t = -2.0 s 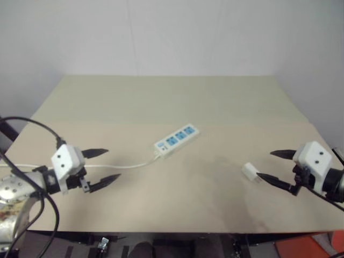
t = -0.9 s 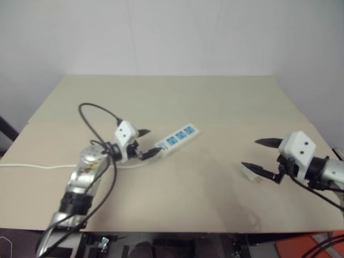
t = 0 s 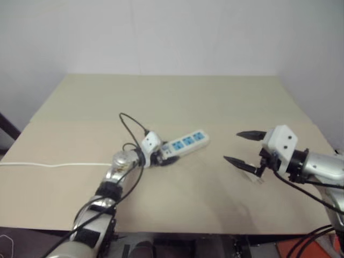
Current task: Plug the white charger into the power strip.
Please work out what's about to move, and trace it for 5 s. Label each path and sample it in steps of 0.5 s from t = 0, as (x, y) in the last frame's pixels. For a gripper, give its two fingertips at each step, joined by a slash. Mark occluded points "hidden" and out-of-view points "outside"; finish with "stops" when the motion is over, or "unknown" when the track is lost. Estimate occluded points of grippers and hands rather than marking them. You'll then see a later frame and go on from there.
white power strip with blue sockets: (185, 145) (176, 174) (175, 175) (175, 175) (176, 176) (181, 175) (187, 175) stops
white charger: (254, 173) (254, 173) (254, 173) (253, 172) (253, 171) (255, 173) (257, 174) (257, 175) (257, 175) (240, 162) (211, 139)
left gripper: (169, 142)/(180, 157) (163, 165)/(168, 189) (160, 167)/(164, 190) (160, 167)/(164, 189) (160, 167)/(165, 189) (165, 166)/(169, 188) (170, 165)/(174, 186) (171, 165)/(175, 186) (170, 166)/(174, 187) stops
right gripper: (236, 134)/(223, 156) (227, 136)/(216, 159) (226, 139)/(216, 162) (226, 137)/(217, 161) (230, 140)/(222, 161) (240, 149)/(234, 161) (250, 157)/(247, 162) (245, 169)/(242, 175) (244, 170)/(242, 177) (232, 157)/(229, 163) (206, 134)/(202, 140)

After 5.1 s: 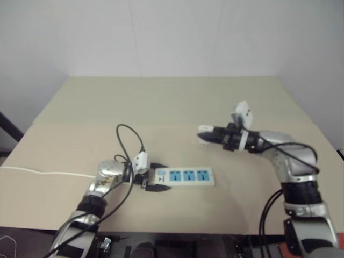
white power strip with blue sockets: (184, 177) (183, 178) (181, 180) (180, 180) (181, 180) (182, 181) stops
white charger: (205, 134) (186, 153) (174, 167) (171, 166) (169, 167) (170, 170) (173, 174) stops
left gripper: (167, 167)/(171, 188) (166, 168)/(170, 189) (165, 169)/(168, 190) (164, 169)/(167, 190) (164, 169)/(167, 191) (164, 170)/(168, 192) (167, 172)/(170, 194) (167, 173)/(170, 195) (166, 173)/(169, 195) (163, 173)/(166, 196) (156, 166)/(156, 191)
right gripper: (201, 130)/(197, 135) (182, 147)/(178, 155) (170, 160)/(166, 170) (168, 160)/(163, 169) (165, 161)/(161, 170) (166, 164)/(163, 174) (170, 167)/(166, 178) (170, 168)/(167, 179) (172, 167)/(168, 180) (180, 162)/(176, 181) (202, 147)/(197, 167)

